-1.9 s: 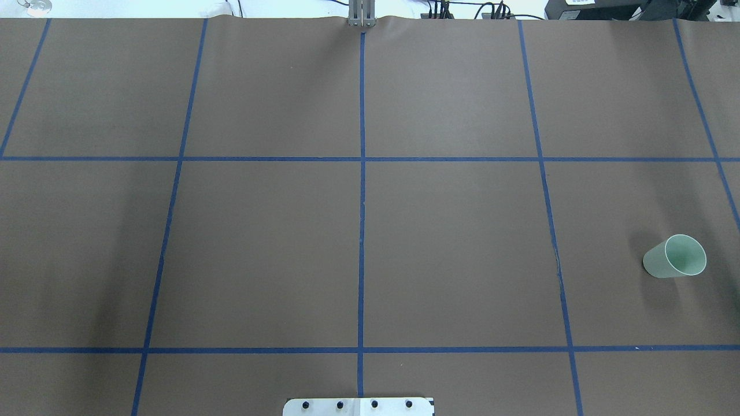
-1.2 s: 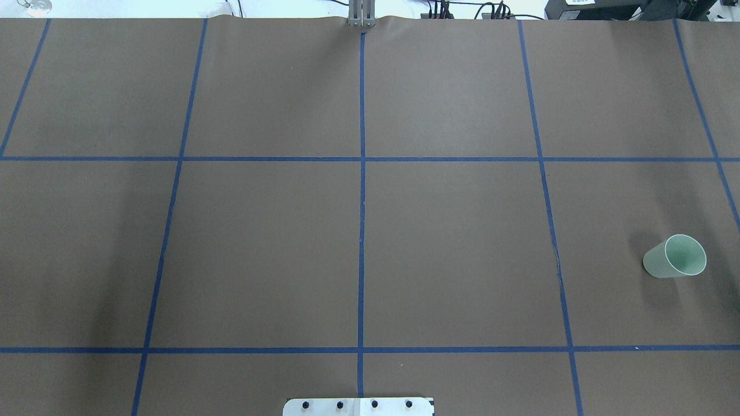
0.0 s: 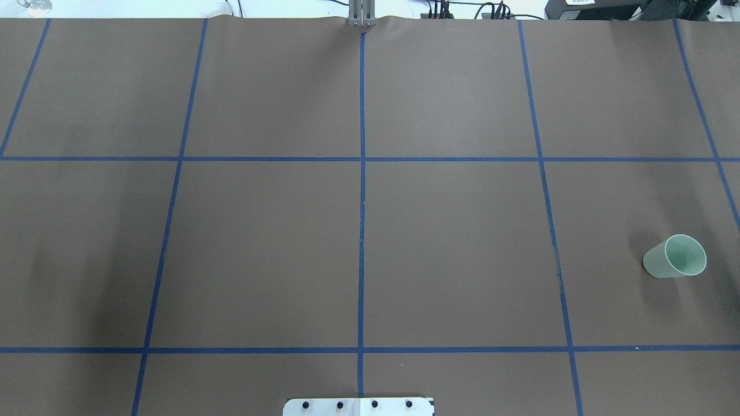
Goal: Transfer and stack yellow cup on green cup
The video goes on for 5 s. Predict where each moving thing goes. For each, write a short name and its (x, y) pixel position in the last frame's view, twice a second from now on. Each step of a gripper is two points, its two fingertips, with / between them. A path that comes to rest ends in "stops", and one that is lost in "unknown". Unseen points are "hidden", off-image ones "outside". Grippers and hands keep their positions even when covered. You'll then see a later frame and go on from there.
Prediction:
robot's left gripper: outside outside outside/(12, 193) outside/(35, 197) outside/(12, 225) outside outside outside outside outside outside

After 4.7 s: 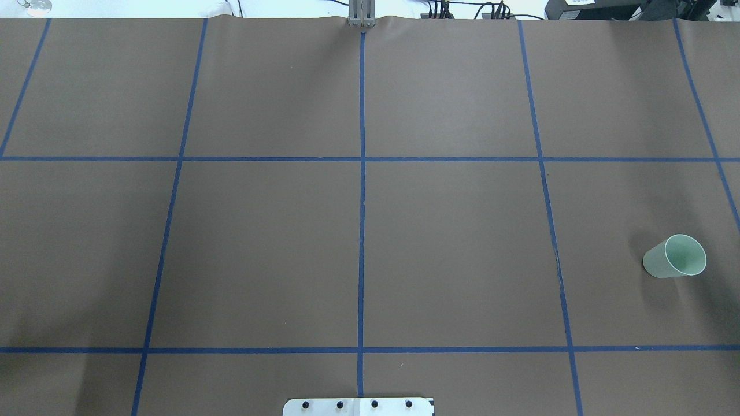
yellow cup: hidden hidden hidden hidden hidden hidden hidden hidden (327, 145) (384, 156) (404, 160)
robot's left gripper: outside outside outside outside outside outside outside/(14, 160) (159, 112)/(191, 109) (324, 148)/(353, 155) (385, 151)/(410, 169) (403, 150)/(425, 173)
robot's right gripper: outside outside outside outside outside outside (729, 144)/outside (716, 144)/outside (654, 117)/(690, 105) (548, 109)/(586, 104) (478, 125)/(519, 125)

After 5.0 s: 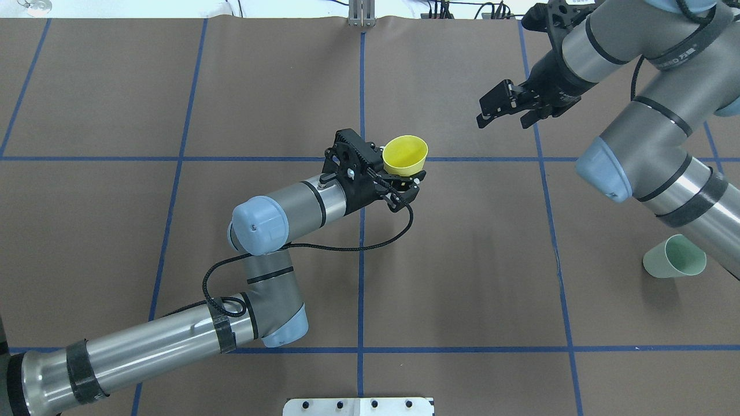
yellow cup: (404, 158) (412, 175) (413, 191) (414, 191) (416, 193) (416, 194) (417, 196) (422, 189) (456, 171) (544, 159) (628, 151)
robot's left gripper: (402, 150)/(425, 173) (412, 167)/(434, 192) (410, 178)/(431, 204) (411, 178)/(433, 204) (413, 179)/(435, 205) (413, 181)/(435, 207) (416, 183)/(438, 209) (411, 181)/(441, 217) (412, 179)/(442, 216) (398, 167)/(431, 200) (335, 119)/(372, 141)
robot's right gripper: (482, 123)/(522, 123) (455, 145)/(495, 145) (438, 161)/(478, 161) (423, 173)/(463, 172) (420, 185)/(454, 184) (423, 190)/(446, 189) (430, 191)/(435, 190) (430, 187)/(433, 187) (460, 149)/(462, 150) (545, 125)/(547, 125) (652, 146)/(654, 147)

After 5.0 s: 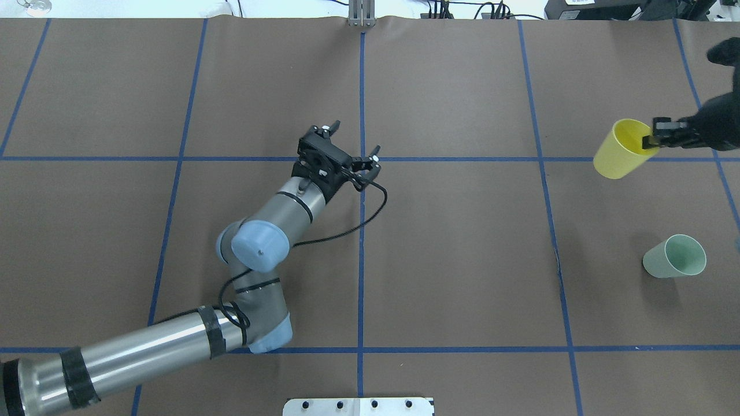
yellow cup: (623, 149) (675, 171) (710, 198) (706, 214) (703, 231) (701, 242) (701, 244) (695, 248) (687, 253) stops
robot's left gripper: (342, 124)/(379, 147) (256, 79)/(290, 93) (183, 71)/(218, 80) (138, 69)/(175, 76) (140, 80)/(176, 87) (149, 104)/(182, 108) (152, 121)/(184, 125) (154, 122)/(187, 125) (155, 121)/(188, 124) (148, 127)/(181, 130) (99, 130)/(132, 134)
robot's right gripper: (643, 143)/(645, 143) (716, 168)/(718, 168) (736, 193)/(738, 193) (721, 213)/(723, 213) (722, 229)/(724, 228) (720, 234)/(722, 234) (720, 236)/(721, 236) (723, 238)/(725, 238) (722, 239)/(724, 238) (707, 236)/(727, 232) (674, 191)/(713, 188)

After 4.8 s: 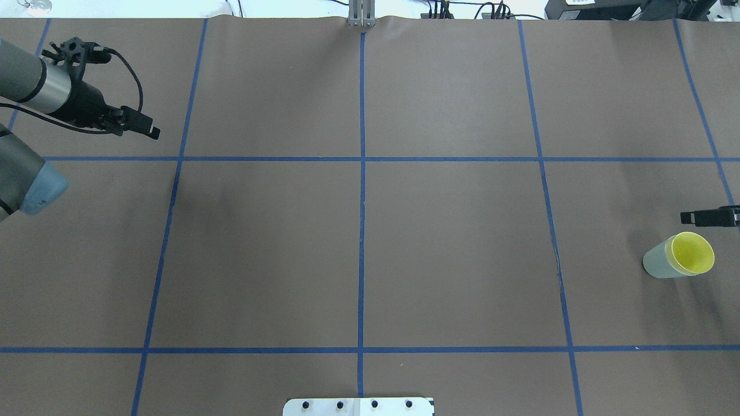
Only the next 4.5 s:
robot's left gripper: (124, 133)/(156, 136) (40, 118)/(75, 126) outside outside outside outside outside outside outside outside
robot's right gripper: (683, 214)/(719, 211) (674, 154)/(716, 150) (704, 139)/outside (715, 140)/outside (719, 142)/outside (723, 144)/outside (736, 145)/outside (737, 144)/outside outside outside

